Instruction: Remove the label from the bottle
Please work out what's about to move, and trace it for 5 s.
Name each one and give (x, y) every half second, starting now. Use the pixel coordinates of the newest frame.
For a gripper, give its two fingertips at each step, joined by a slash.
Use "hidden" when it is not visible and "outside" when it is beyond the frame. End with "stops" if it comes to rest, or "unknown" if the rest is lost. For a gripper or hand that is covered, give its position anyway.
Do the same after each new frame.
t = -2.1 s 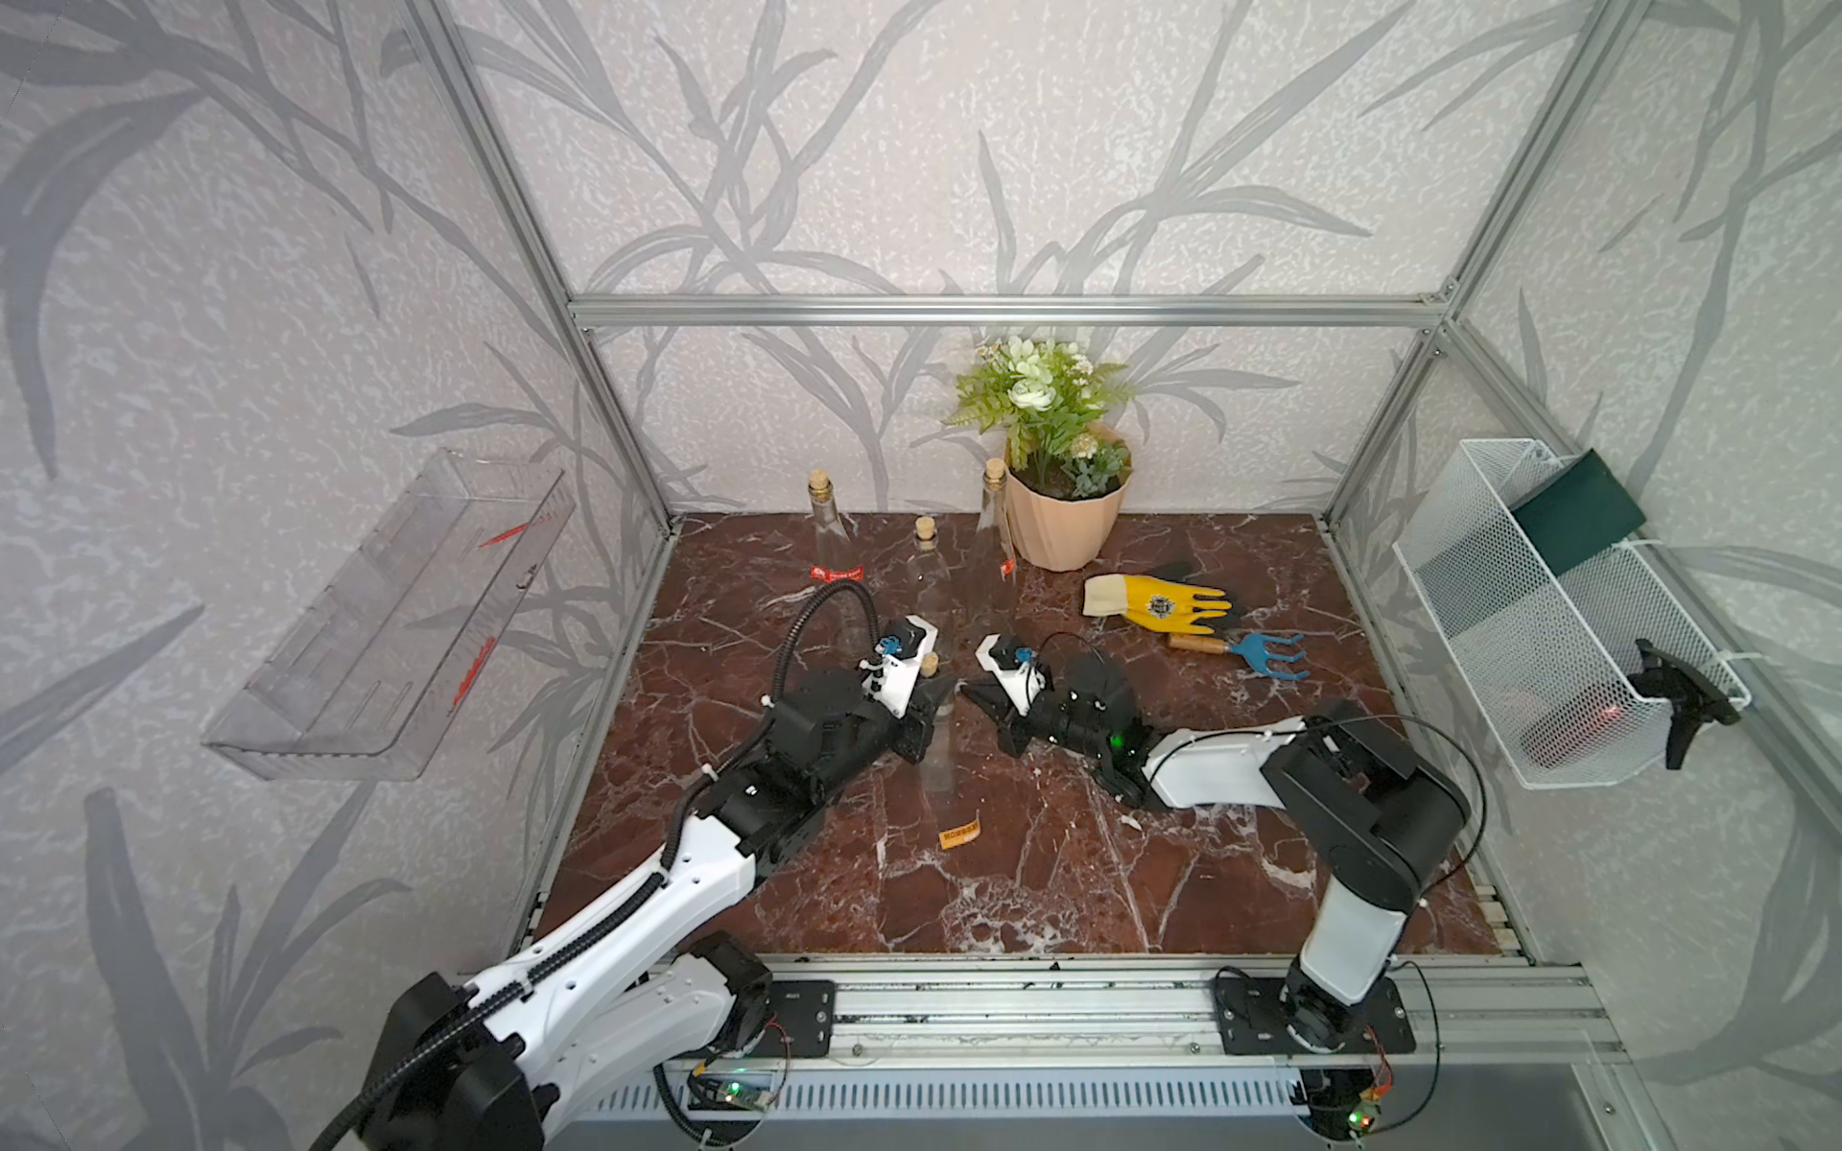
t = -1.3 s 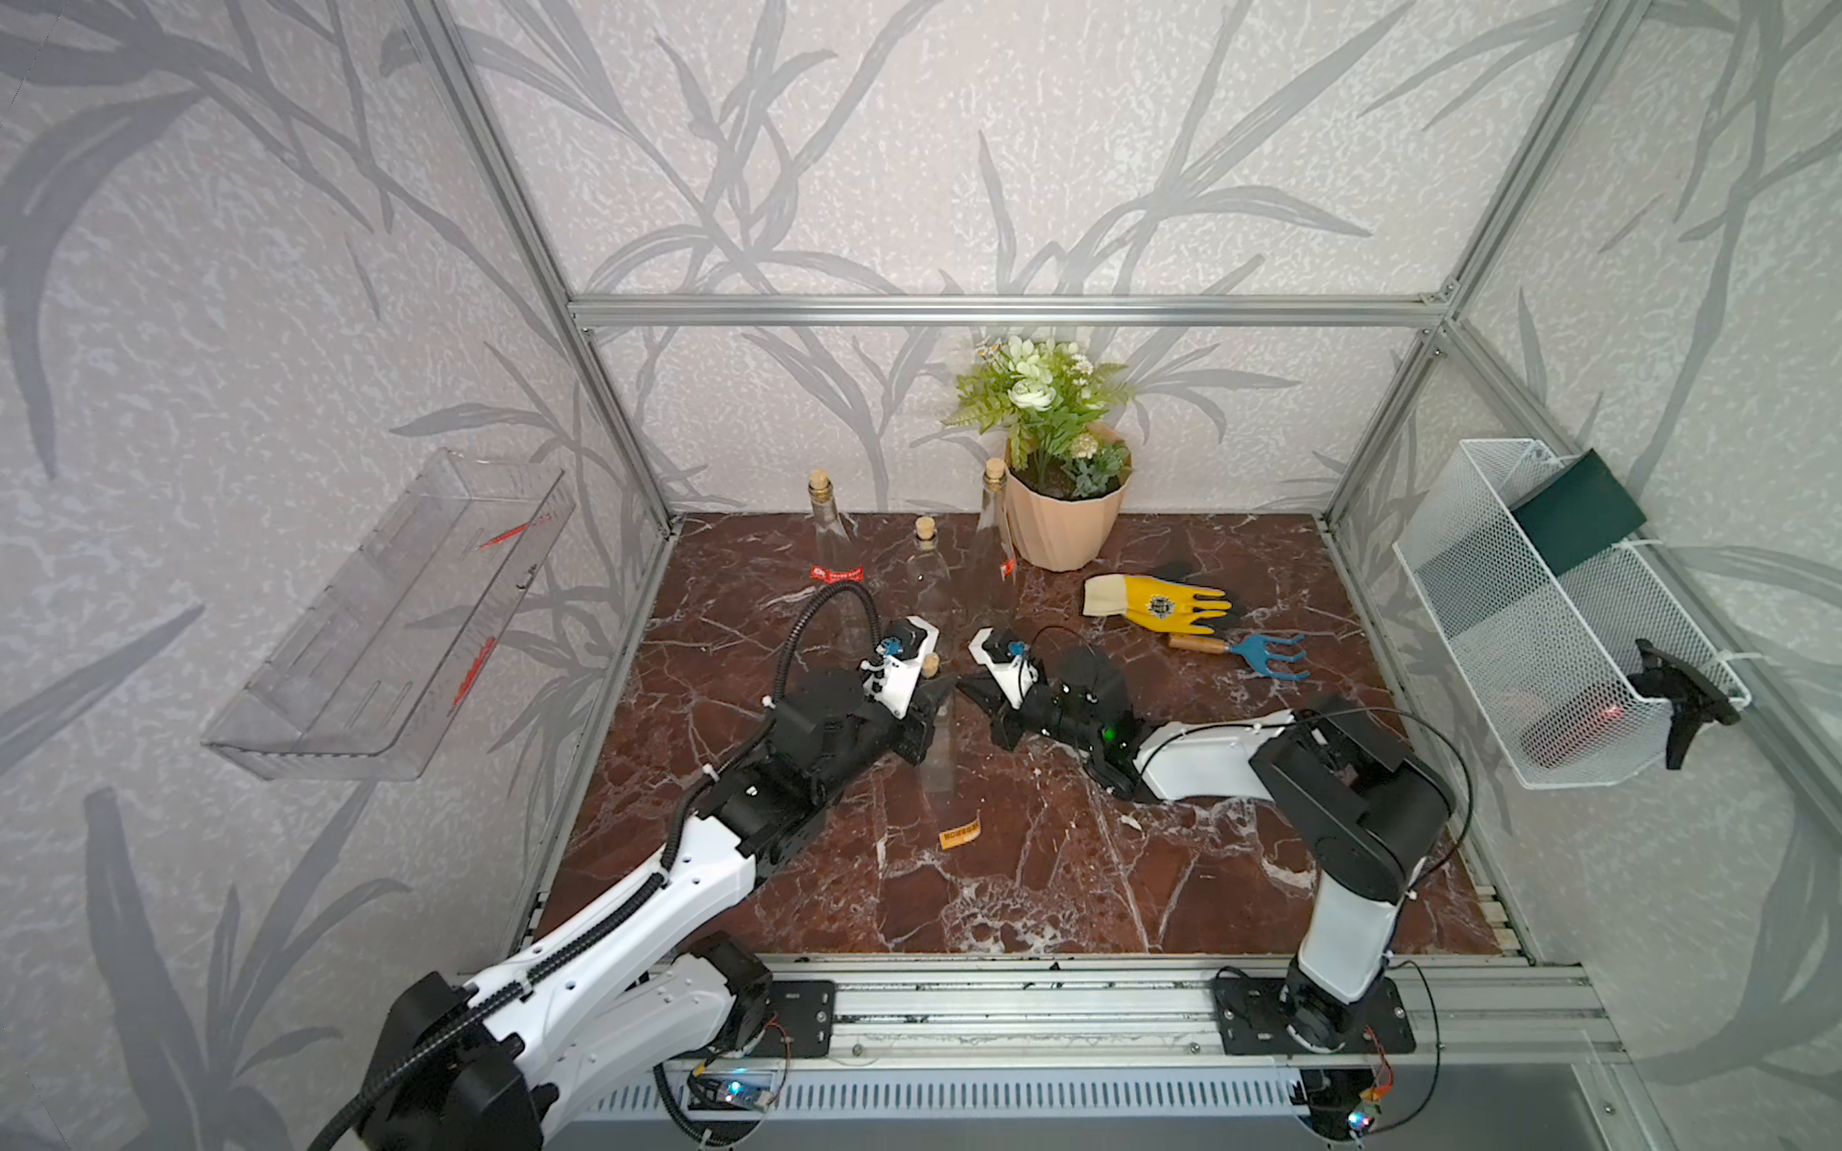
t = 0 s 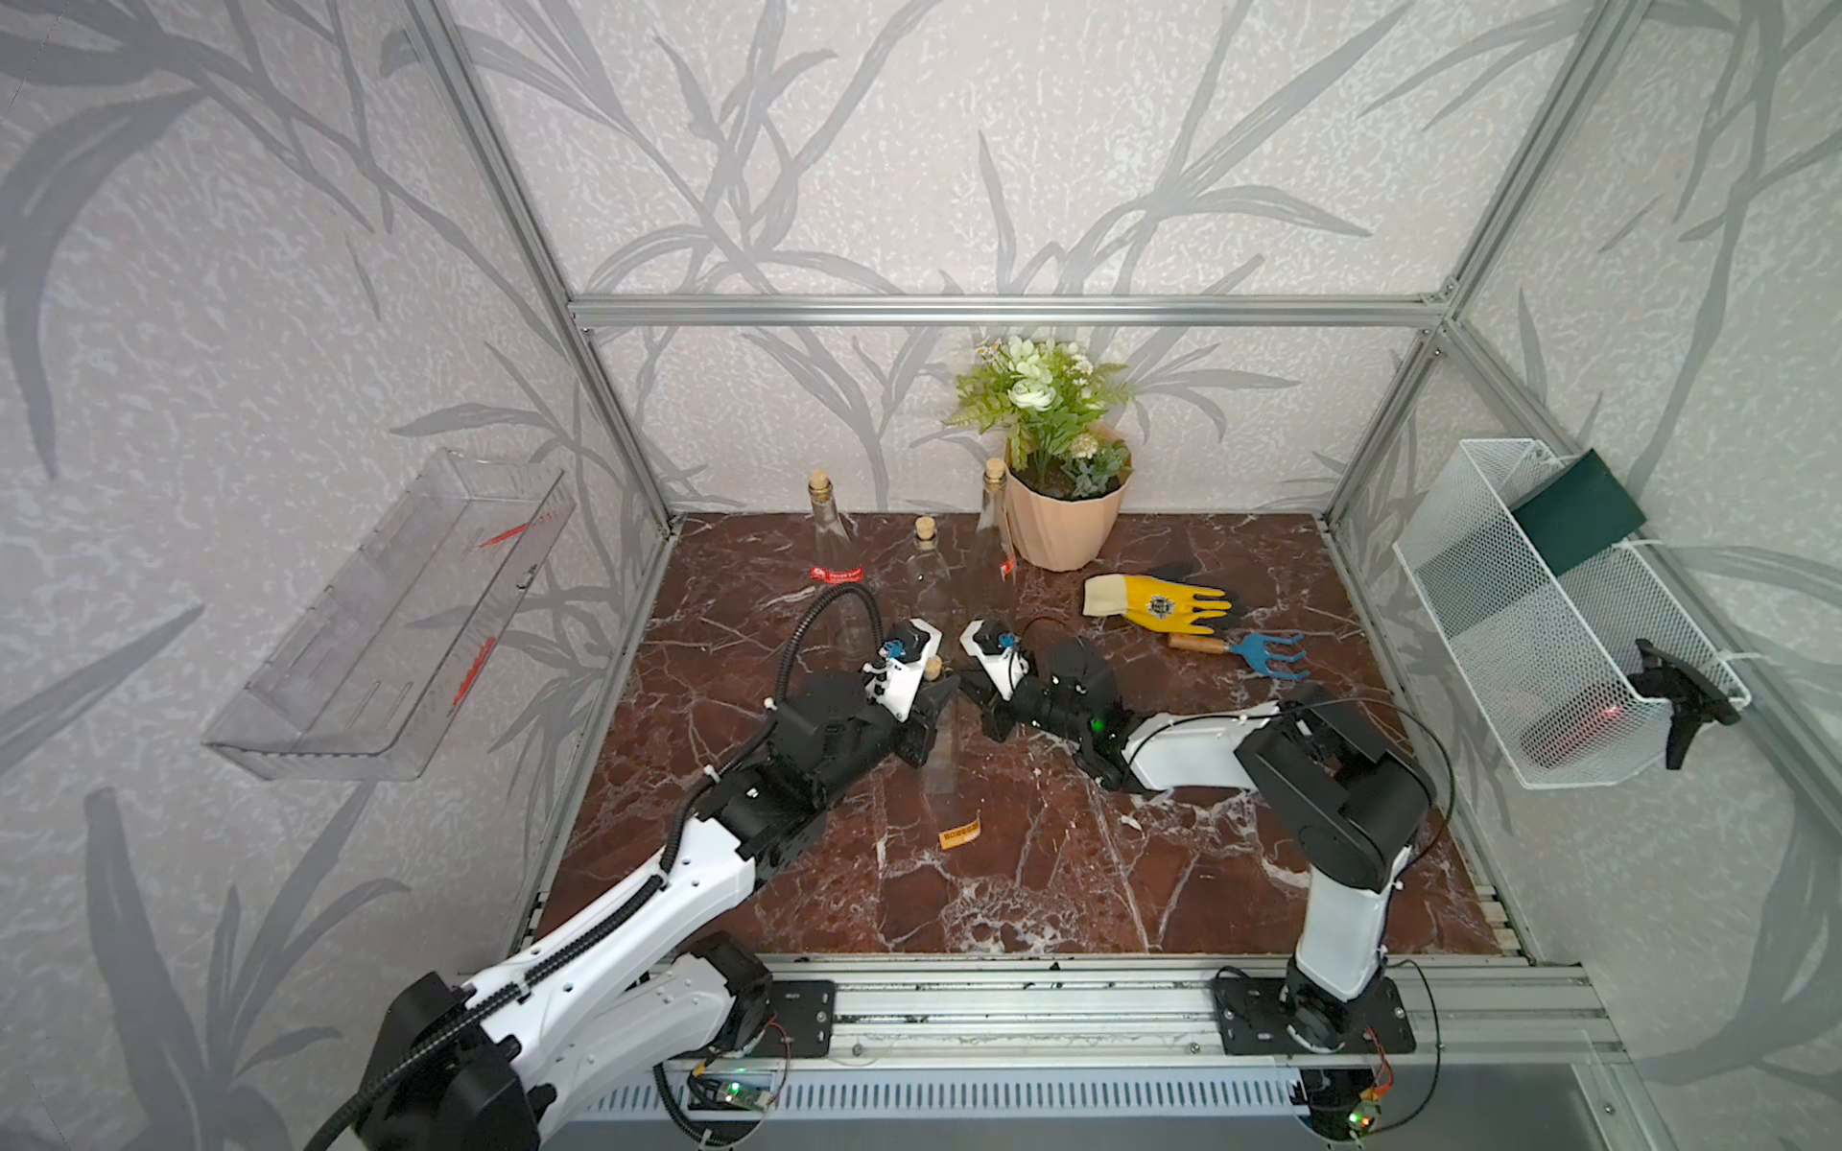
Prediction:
short corked glass bottle: (938, 745) (938, 746) (940, 746) (956, 733) (991, 702) (989, 674) (961, 658) (942, 654) stops
orange label: (953, 682) (954, 685) (965, 691) (1009, 697) (1040, 712) (1043, 715) (1034, 703) (1024, 691) (1017, 688) (1009, 690) (996, 700)
robot's left gripper: (938, 668)/(957, 682) (938, 668)/(957, 682) (938, 668)/(957, 682) (956, 656)/(975, 669) (998, 625)/(1018, 638) (984, 599)/(1005, 609) (953, 588)/(975, 597) (926, 579)/(948, 586) (931, 585)/(953, 591) (930, 586)/(951, 592) (914, 583)/(947, 592)
robot's right gripper: (948, 673)/(949, 672) (948, 674)/(949, 673) (974, 688)/(975, 687) (1027, 703)/(1027, 702) (1062, 724)/(1063, 723) (1070, 724)/(1072, 723) (1054, 727)/(1055, 725) (1046, 727)/(1048, 726) (1039, 728)/(1041, 727) (1036, 728)/(1037, 727) (1022, 736)/(1023, 734)

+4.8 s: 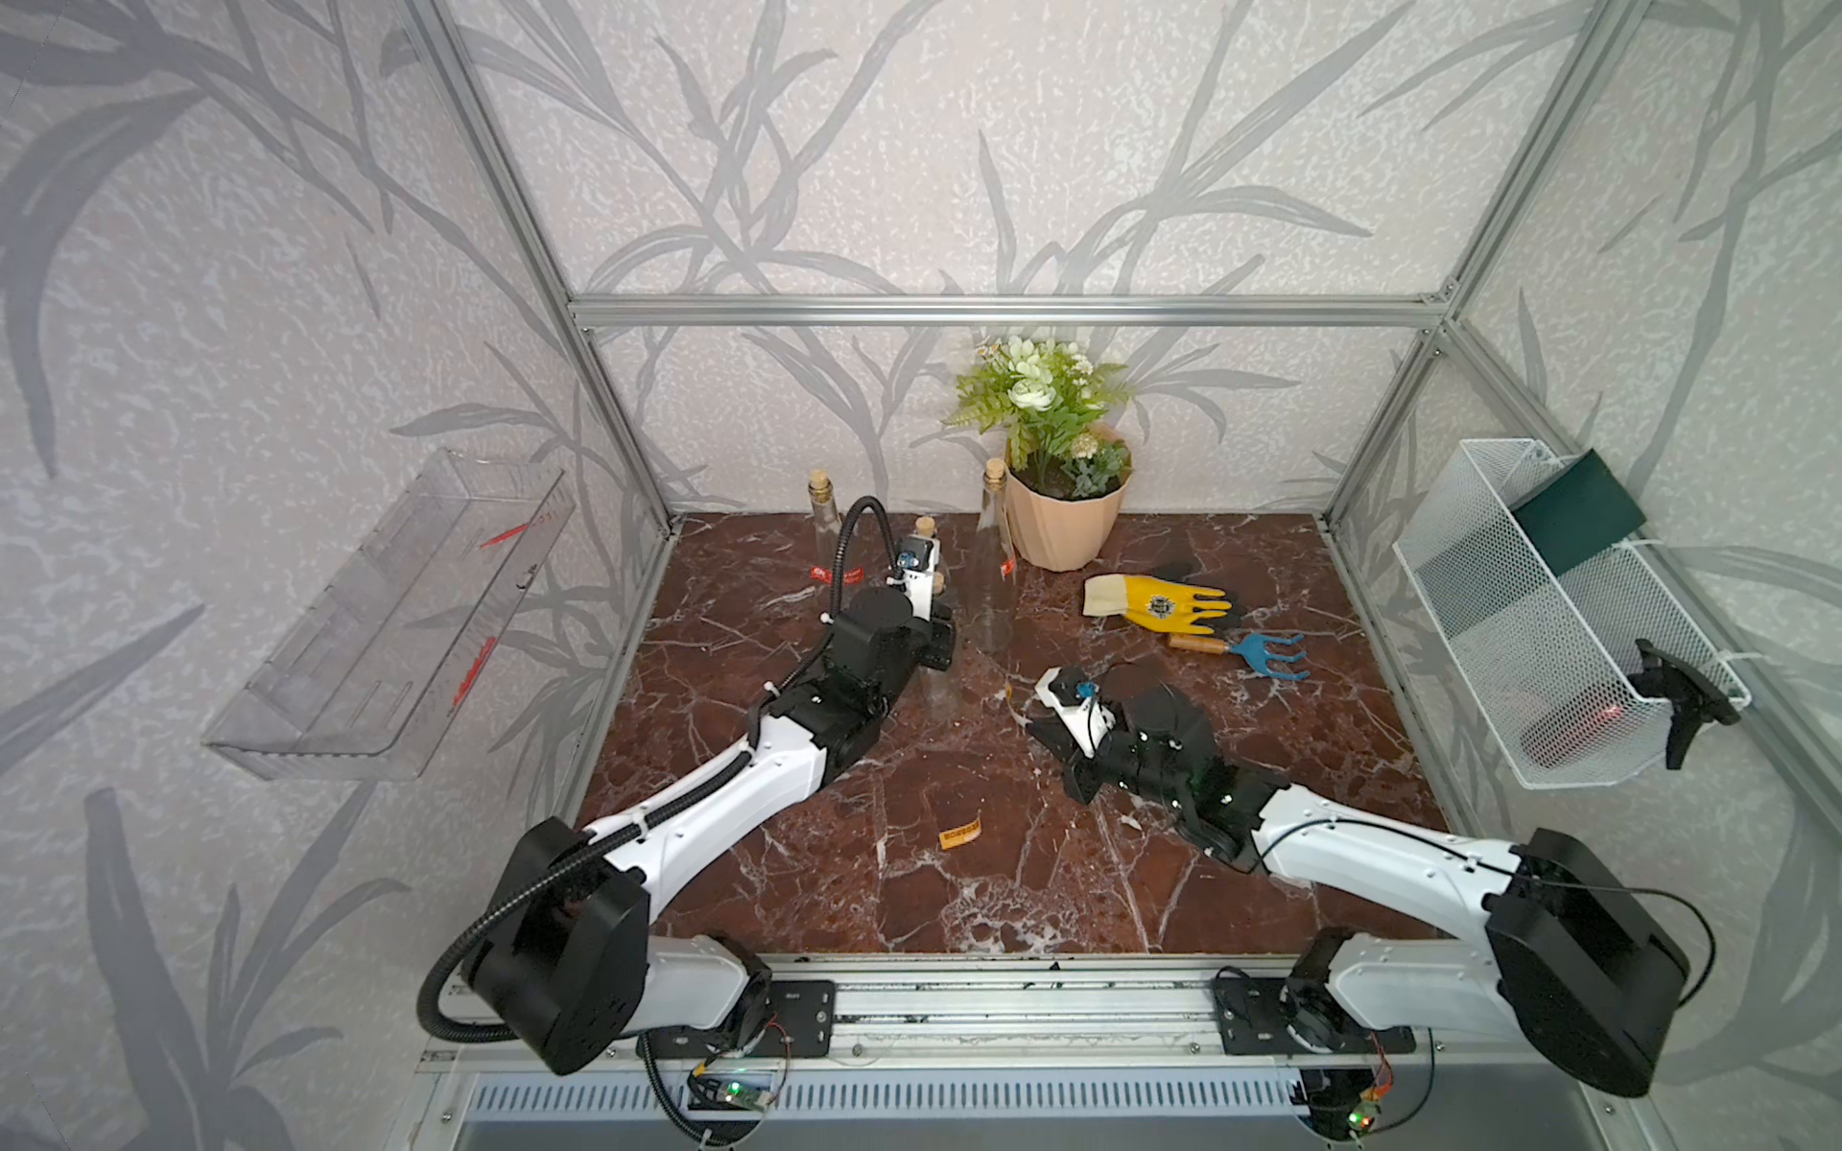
orange label: (1001, 693) (984, 714) (959, 749) (938, 757) (941, 742) (938, 740) (938, 738) (935, 741) (925, 737) (917, 739) (919, 753)
robot's left gripper: (923, 585)/(952, 593) (901, 598)/(937, 607) (902, 634)/(935, 644) (912, 674)/(942, 685) (911, 700)/(939, 708) (911, 708)/(933, 712) (919, 712)/(921, 712) (917, 716)/(919, 716) (902, 709)/(904, 709) (891, 718)/(893, 717) (890, 734)/(892, 733)
robot's right gripper: (1027, 728)/(1028, 727) (1013, 751)/(1013, 750) (987, 768)/(988, 766) (960, 761)/(960, 760) (958, 747)/(959, 746) (959, 746)/(959, 744) (959, 745)/(959, 744) (955, 764)/(960, 732) (961, 806)/(976, 751) (987, 819)/(1011, 763) (1003, 796)/(1020, 766)

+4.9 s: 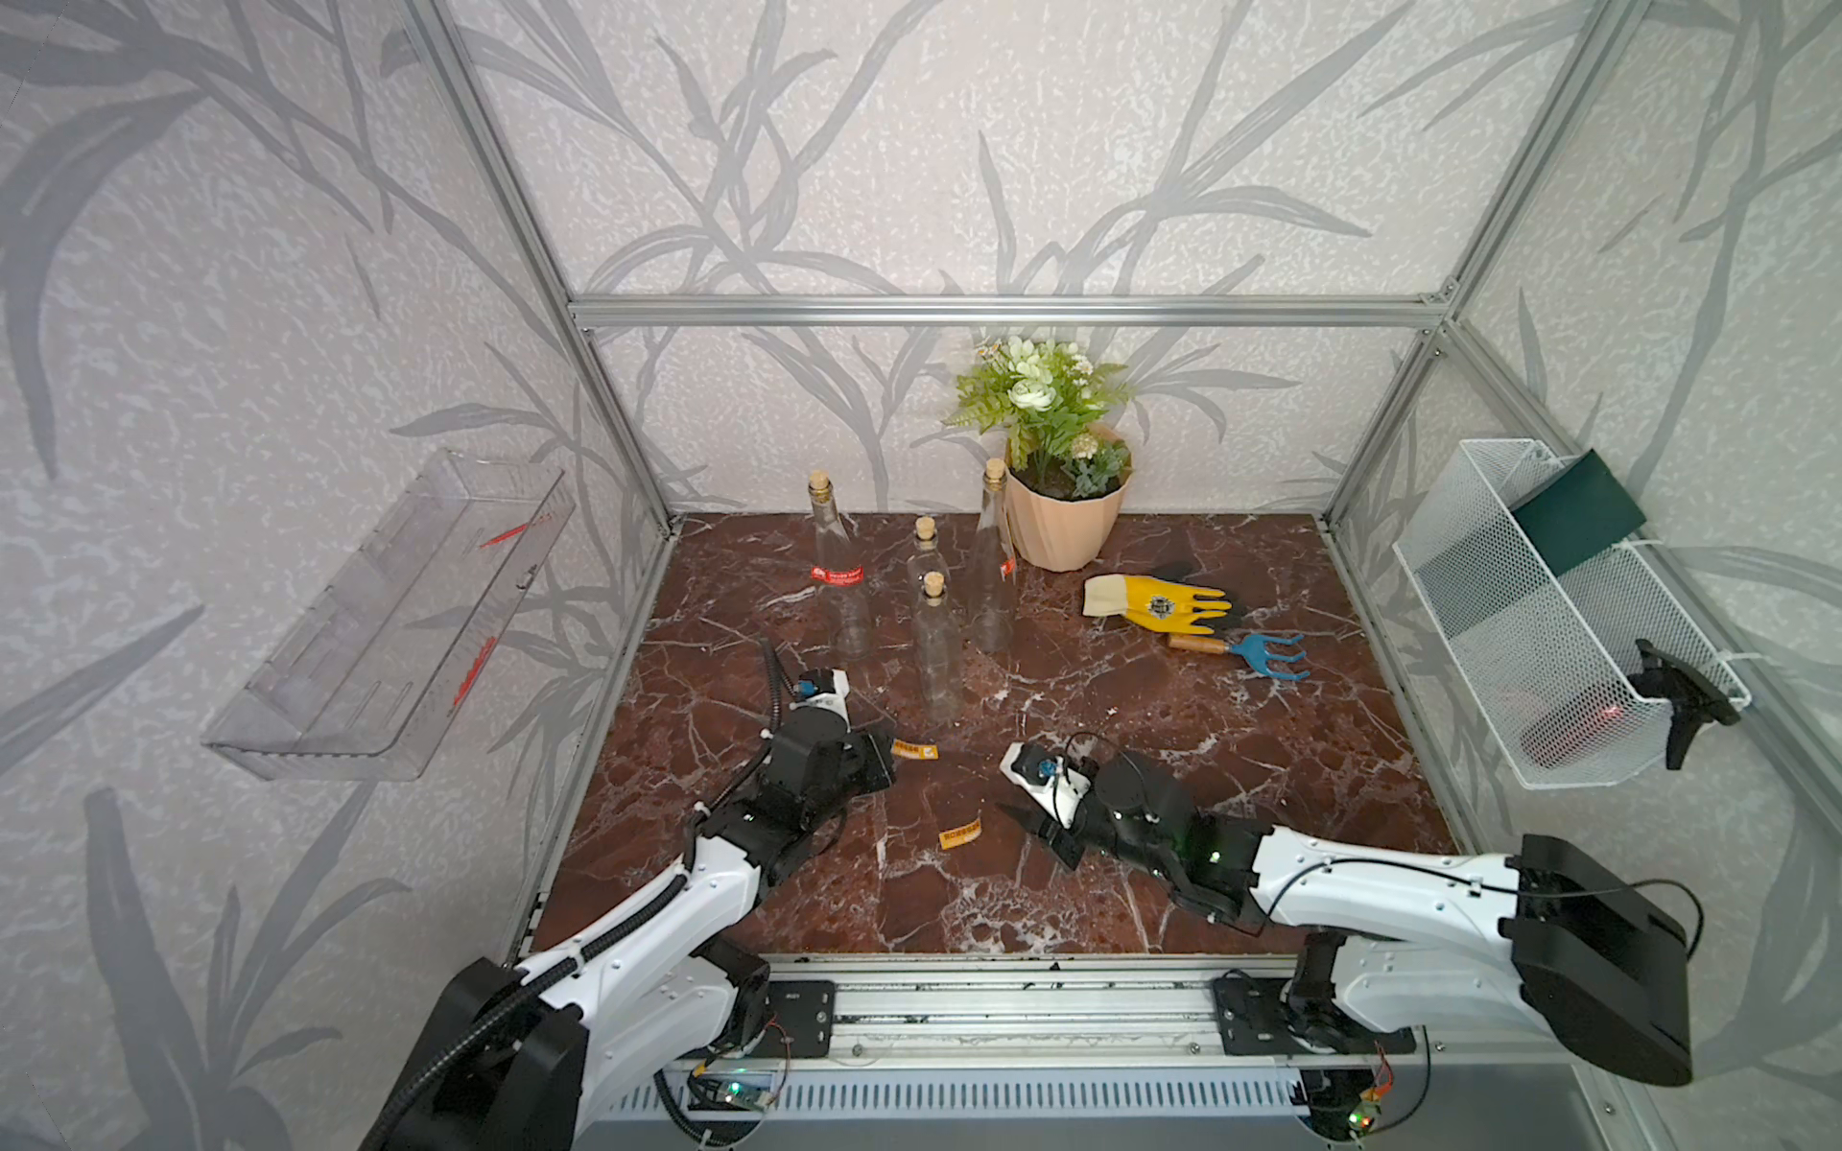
orange label: (912, 748) (941, 771) (951, 784) (956, 790) (961, 796) (961, 797) (961, 797) (959, 797) stops
robot's left gripper: (887, 733)/(889, 733) (921, 757)/(923, 757) (927, 764)/(929, 763) (934, 768)/(936, 768) (938, 774)/(941, 774) (939, 775)/(942, 775) (940, 776)/(942, 776) (933, 769)/(939, 769) (925, 765)/(935, 764) (905, 765)/(922, 764) (896, 733)/(918, 733)
robot's right gripper: (1000, 803)/(1019, 768) (993, 789)/(1004, 771) (980, 778)/(981, 776) (965, 780)/(965, 778) (965, 784)/(966, 783) (962, 788)/(963, 787) (962, 794)/(963, 793) (962, 795)/(963, 794) (962, 796)/(962, 794) (962, 795)/(963, 794) (975, 742)/(977, 739)

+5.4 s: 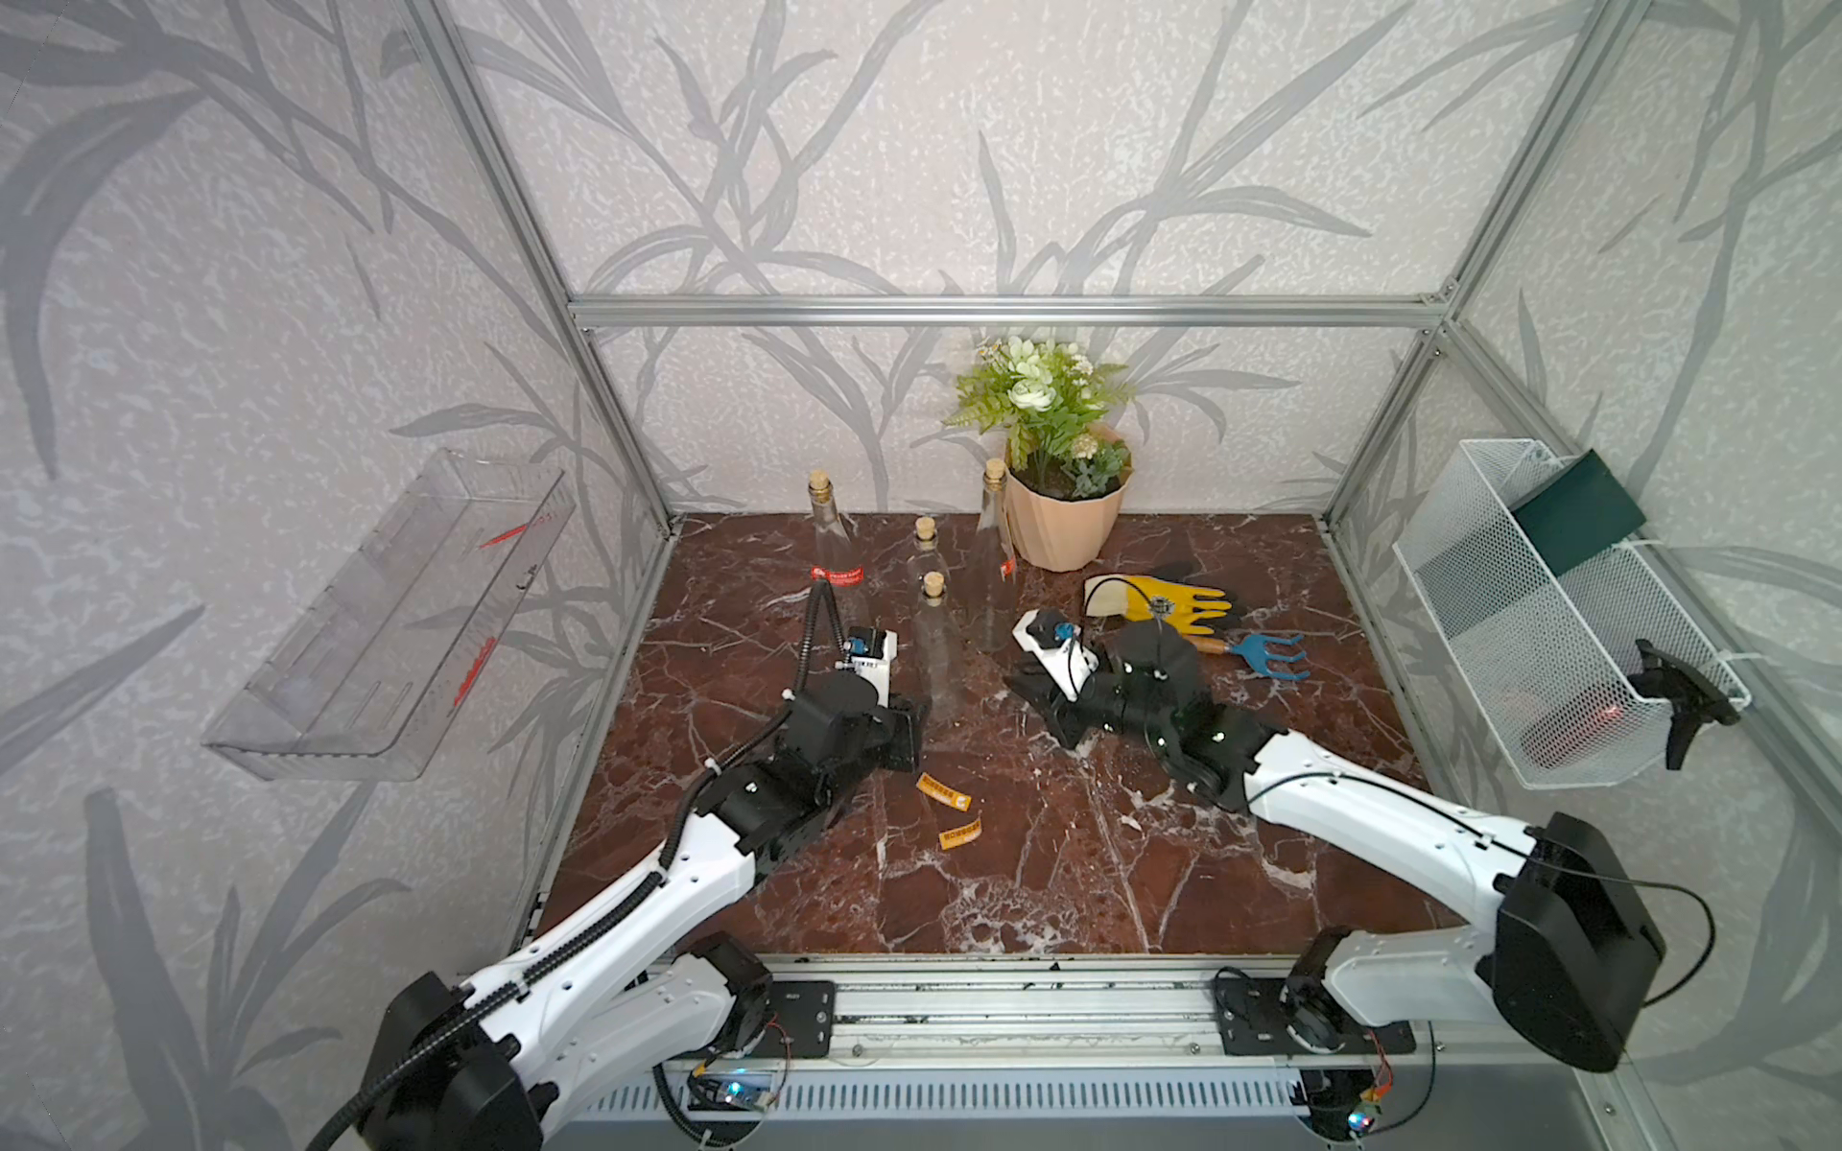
tall corked glass bottle with red label: (996, 567) (996, 567) (996, 567) (994, 567) (993, 565) (993, 571) (1018, 600) (1034, 640) (1031, 664) (1018, 677) (1007, 688)
robot's left gripper: (899, 698)/(926, 701) (887, 634)/(927, 640) (888, 616)/(934, 624) (887, 619)/(935, 627) (883, 632)/(931, 641) (882, 636)/(930, 644) (885, 636)/(933, 645) stops
robot's right gripper: (1005, 682)/(1015, 668) (1001, 593)/(1018, 572) (983, 546)/(1015, 511) (969, 516)/(995, 486) (969, 502)/(989, 480) (972, 499)/(985, 485) (1002, 536)/(1016, 521) (1026, 579)/(1039, 562) (1015, 619)/(1023, 598) (997, 640)/(1000, 619) (993, 646)/(995, 624)

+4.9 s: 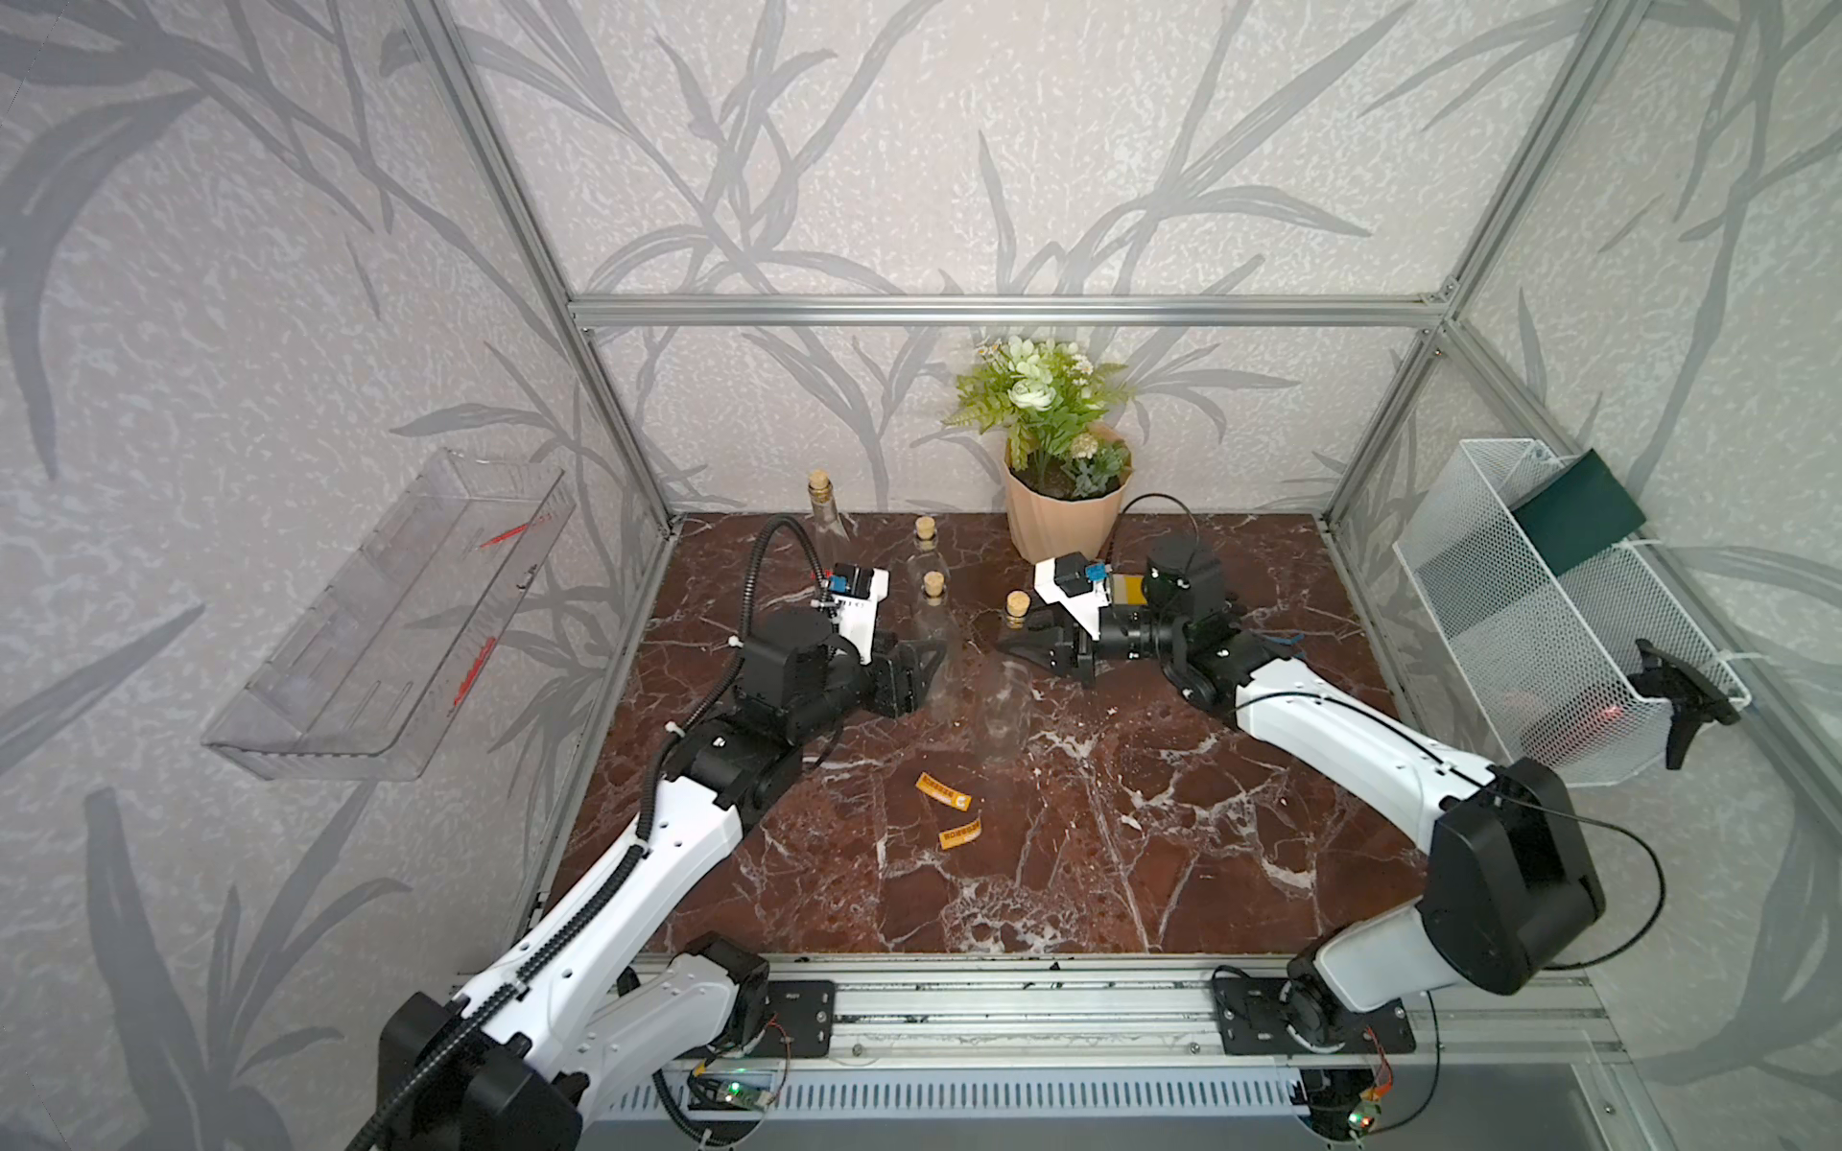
robot's left gripper: (897, 635)/(942, 646) (897, 634)/(943, 645) (918, 630)/(960, 649) (952, 611)/(986, 636) (995, 609)/(1023, 638) (1021, 600)/(1045, 628) stops
robot's right gripper: (995, 645)/(997, 622) (989, 649)/(991, 618) (1006, 654)/(1019, 600) (1059, 715)/(1084, 675) (1038, 724)/(1062, 689) (1037, 722)/(1062, 687) (1044, 723)/(1065, 693) (1038, 707)/(1050, 686) (1037, 701)/(1048, 682) stops

